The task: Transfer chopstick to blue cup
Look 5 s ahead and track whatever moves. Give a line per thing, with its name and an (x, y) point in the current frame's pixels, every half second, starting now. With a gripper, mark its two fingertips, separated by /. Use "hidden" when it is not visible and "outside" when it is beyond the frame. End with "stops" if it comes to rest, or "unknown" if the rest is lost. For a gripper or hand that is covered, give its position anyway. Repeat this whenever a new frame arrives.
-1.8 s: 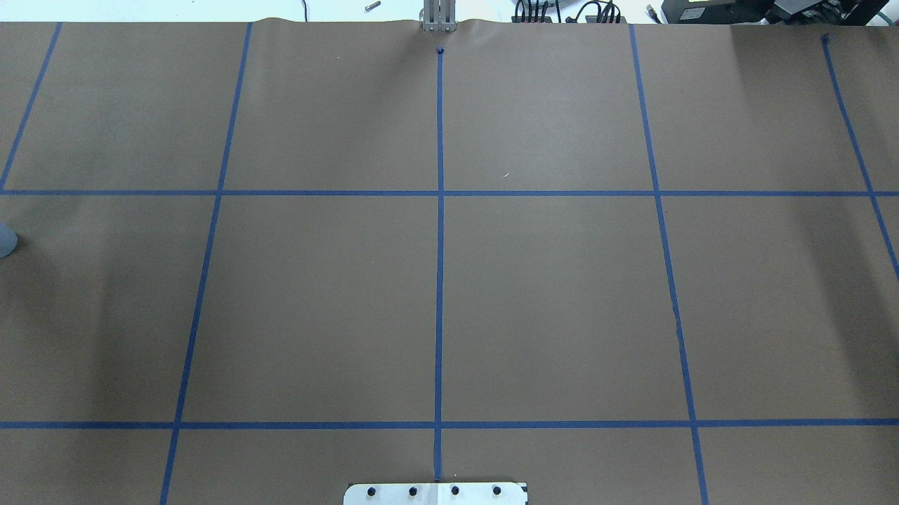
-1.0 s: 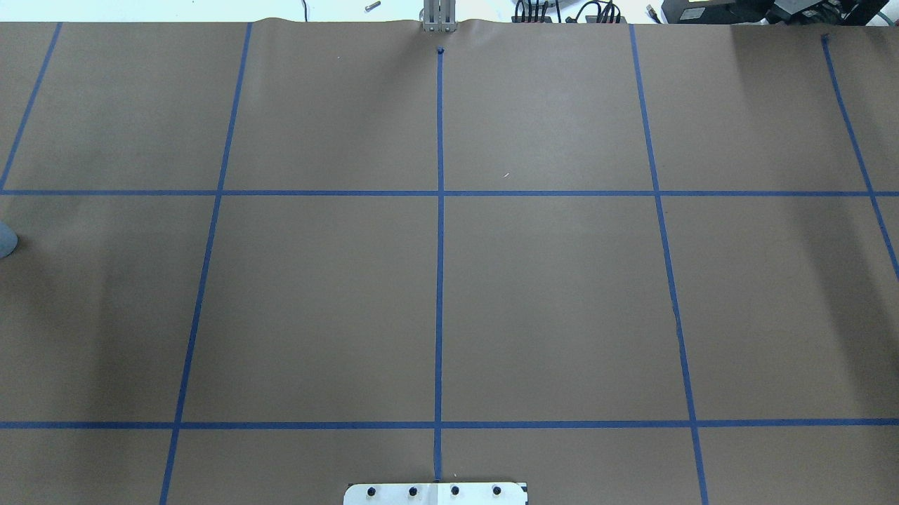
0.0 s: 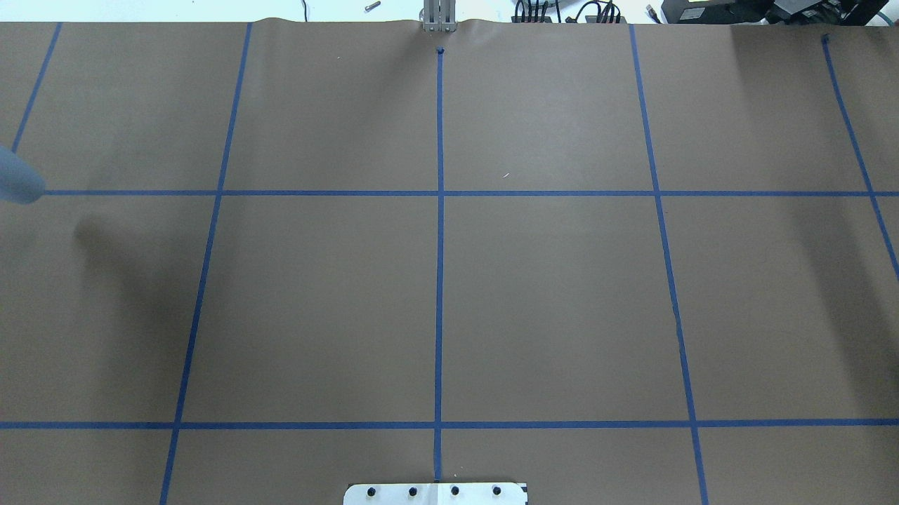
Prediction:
blue cup: (10, 171) (115, 104) (269, 137) (381, 192) (408, 203) (436, 215) (442, 217) stops
robot's left gripper: outside (83, 97)/(86, 97) (246, 131)/(249, 131) (370, 206)/(373, 205) (406, 219)/(408, 218) (415, 219)/(418, 218) (416, 218)/(425, 216) (373, 190)/(423, 176) (315, 156)/(373, 145) (300, 152)/(358, 139) (279, 156)/(339, 143)

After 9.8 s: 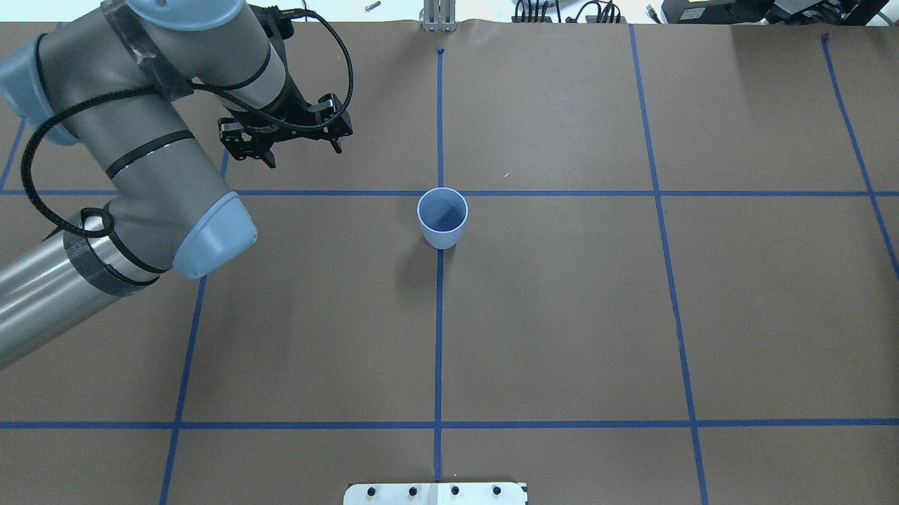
pink chopstick: hidden hidden hidden hidden hidden hidden (804, 29) (682, 54) (544, 112) (480, 172) (463, 199)
robot's left gripper: (276, 161)/(336, 148) (276, 161)/(336, 148) (276, 161)/(336, 148) (273, 162)/(334, 150) (272, 163)/(332, 151) (258, 168)/(318, 155) (231, 167)/(291, 153) (129, 130)/(189, 124) (24, 103)/(85, 105) (10, 104)/(71, 107) (10, 106)/(71, 108)
robot's right gripper: outside outside outside outside outside outside outside (695, 61)/(702, 62) (548, 122)/(554, 124) (479, 185)/(486, 186) (458, 212)/(464, 212)

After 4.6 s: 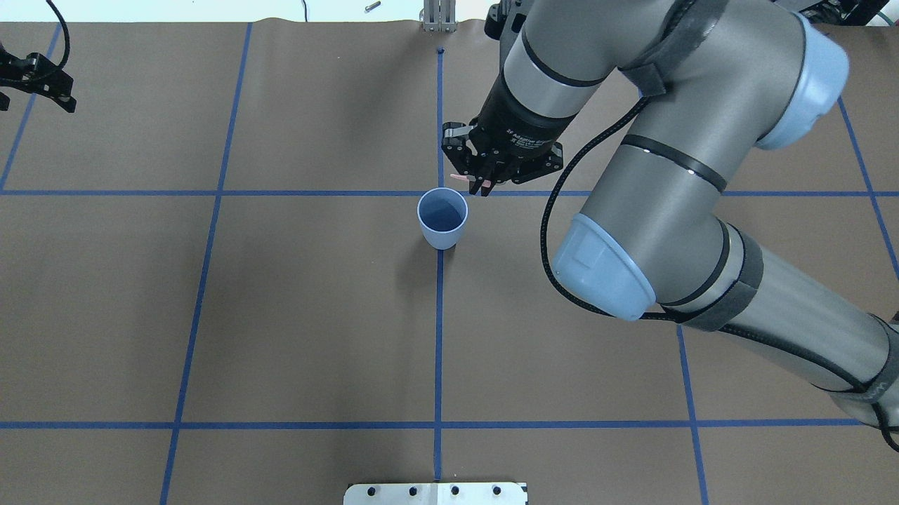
pink chopstick: (472, 180) (462, 201) (452, 222) stops
robot's left gripper: (10, 104)/(71, 107) (10, 106)/(71, 108) (10, 107)/(71, 109) (10, 106)/(71, 109) (13, 104)/(74, 107) (11, 102)/(71, 103) outside/(32, 100) outside outside outside outside
robot's right gripper: (474, 190)/(481, 191) (457, 214)/(463, 214) (451, 231)/(457, 231) (448, 233)/(454, 234) (434, 228)/(467, 231) (451, 168)/(517, 179) (645, 130)/(707, 133) (863, 158)/outside outside outside outside

